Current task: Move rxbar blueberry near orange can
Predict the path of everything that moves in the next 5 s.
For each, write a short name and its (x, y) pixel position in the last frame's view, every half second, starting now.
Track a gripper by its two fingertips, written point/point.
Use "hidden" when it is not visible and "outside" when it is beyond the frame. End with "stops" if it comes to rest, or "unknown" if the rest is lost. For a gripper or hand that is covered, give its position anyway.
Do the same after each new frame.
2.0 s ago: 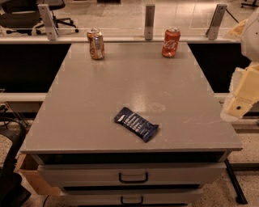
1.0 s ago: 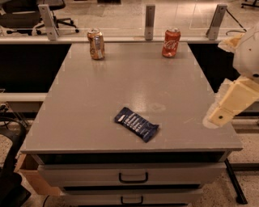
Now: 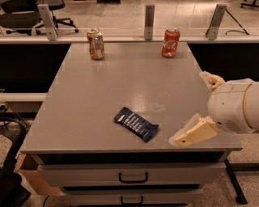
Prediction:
robot gripper with cream fingers: (171, 142)/(201, 74) (168, 137)/(199, 68) (164, 135)/(198, 69) (159, 137)/(195, 74) (152, 140)/(186, 83) (144, 143)/(176, 91) (138, 146)/(167, 97) (131, 146)/(161, 95) (126, 144)/(158, 95) (124, 144)/(157, 97) (124, 145)/(159, 102)

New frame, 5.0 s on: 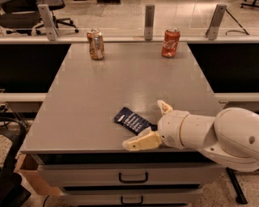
dark blue rxbar blueberry bar: (136, 125) (136, 125) (136, 125) (135, 124) (135, 123) (129, 96) (127, 59) (115, 44) (104, 43) (105, 44) (121, 45)
robot gripper with cream fingers: (124, 145)/(159, 102) (125, 140)/(152, 105) (127, 131)/(142, 111) (127, 127)/(137, 113) (127, 127)/(137, 113) (123, 99)/(133, 86) (121, 61)/(131, 50) (109, 45)/(119, 37) (98, 44)/(107, 36) (99, 44)/(108, 38) (115, 46)/(123, 40)

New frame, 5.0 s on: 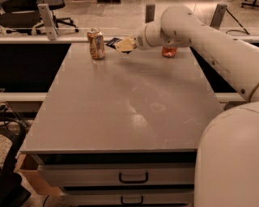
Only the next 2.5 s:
dark blue rxbar blueberry bar: (121, 45) (123, 47) (122, 48) (120, 48) (121, 52) (122, 55)

